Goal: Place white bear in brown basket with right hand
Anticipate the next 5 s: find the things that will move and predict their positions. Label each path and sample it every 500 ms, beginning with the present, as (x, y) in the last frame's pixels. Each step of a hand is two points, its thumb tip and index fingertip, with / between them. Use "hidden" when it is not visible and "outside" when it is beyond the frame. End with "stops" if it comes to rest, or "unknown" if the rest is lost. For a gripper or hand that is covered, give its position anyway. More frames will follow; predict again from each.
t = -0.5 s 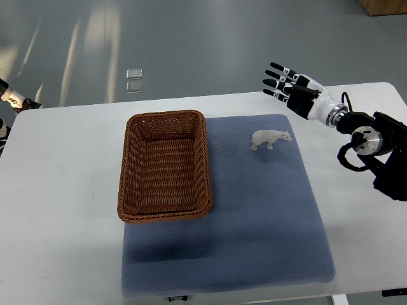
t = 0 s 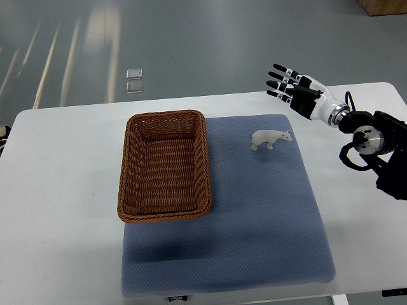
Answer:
white toy bear: (271, 139) (271, 139) (271, 139) (271, 139) (271, 139) (240, 136) (202, 132) (178, 142) (174, 174) (170, 200) (170, 200)
right robot hand: (287, 90)/(274, 65) (273, 115)/(258, 85) (259, 140)/(243, 105) (265, 149)/(244, 115) (267, 147)/(250, 123) (239, 144)/(220, 126) (203, 140)/(182, 126) (184, 133)/(165, 114) (189, 118)/(178, 84) (203, 103)/(202, 62) (243, 87)/(256, 70)

